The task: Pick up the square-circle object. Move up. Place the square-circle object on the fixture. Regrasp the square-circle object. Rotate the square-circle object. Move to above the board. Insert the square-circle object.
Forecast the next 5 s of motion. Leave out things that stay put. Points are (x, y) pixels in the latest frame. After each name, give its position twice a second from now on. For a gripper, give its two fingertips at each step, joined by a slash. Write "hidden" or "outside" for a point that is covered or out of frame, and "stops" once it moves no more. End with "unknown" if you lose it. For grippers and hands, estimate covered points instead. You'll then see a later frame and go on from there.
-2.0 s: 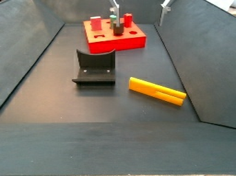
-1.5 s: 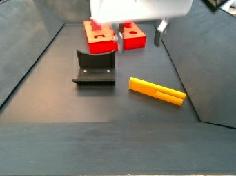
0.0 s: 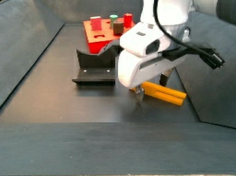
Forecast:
yellow two-pronged square-circle peg: (156, 91) (155, 93) (153, 92) (153, 87) (155, 76) (159, 62) (165, 43) (153, 37) (132, 37) (118, 32) (105, 27)
gripper: (141, 98)/(161, 86) (147, 95)/(156, 90) (145, 95)/(153, 89) (145, 91)/(154, 86) (146, 78)/(156, 73) (148, 65)/(158, 60) (152, 47)/(163, 43) (141, 39)/(154, 36) (121, 38)/(135, 38) (106, 39)/(120, 39) (90, 23)/(104, 24)

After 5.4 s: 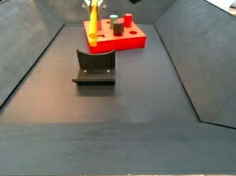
yellow two-pronged square-circle peg: (94, 23) (95, 31) (96, 39) (96, 47) (95, 55) stops
gripper: (87, 18)/(101, 19) (88, 16)/(102, 17) (89, 23)/(103, 24) (90, 46)/(102, 45) (89, 52)/(101, 52) (80, 50)/(107, 50) (76, 32)/(106, 31) (81, 21)/(112, 20) (97, 21)/(128, 21) (118, 31)/(146, 32) (122, 34)/(145, 38)

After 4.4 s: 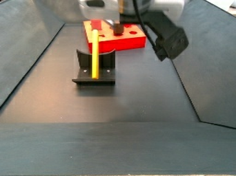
gripper: (113, 26)/(143, 26) (121, 33)/(145, 37) (123, 35)/(143, 40) (125, 36)/(140, 41) (127, 37)/(135, 41) (129, 38)/(132, 40) (120, 39)/(121, 39) (112, 39)/(110, 39) (105, 39)/(102, 39) (100, 39)/(96, 39) (98, 39)/(93, 39)

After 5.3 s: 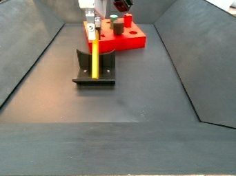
yellow two-pronged square-circle peg: (95, 54) (95, 54) (95, 54) (95, 54) (95, 54) (95, 54) (96, 54) (99, 51) (119, 37) (143, 23) (150, 22)
gripper: (98, 39)/(93, 39) (98, 39)/(93, 39) (98, 39)/(93, 39) (98, 39)/(93, 39) (98, 39)/(93, 39) (98, 39)/(93, 39) (98, 39)/(93, 39) (98, 36)/(96, 35) (116, 19)/(116, 17) (143, 3)/outside outside

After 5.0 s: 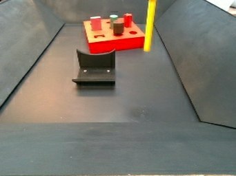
yellow two-pronged square-circle peg: (150, 22) (150, 21) (151, 21) (151, 20) (151, 20) (151, 21) (151, 29) (148, 41) (146, 51) stops
gripper: outside outside/(150, 1) outside/(149, 1) outside/(147, 1) outside/(147, 0) (161, 1)/(146, 0) (159, 18)/(145, 18) (154, 39)/(142, 39) (153, 41)/(141, 41) (154, 41)/(141, 41) (164, 32)/(134, 32)

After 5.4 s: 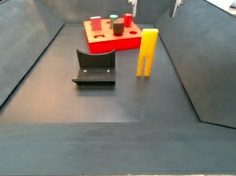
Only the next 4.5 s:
gripper: (168, 17)/(136, 16) (166, 16)/(138, 18) (163, 14)/(142, 20) (158, 13)/(147, 21) (153, 13)/(153, 22) (148, 13)/(159, 23) (143, 13)/(164, 22) (140, 14)/(168, 21) (137, 15)/(170, 20) (137, 16)/(169, 18)

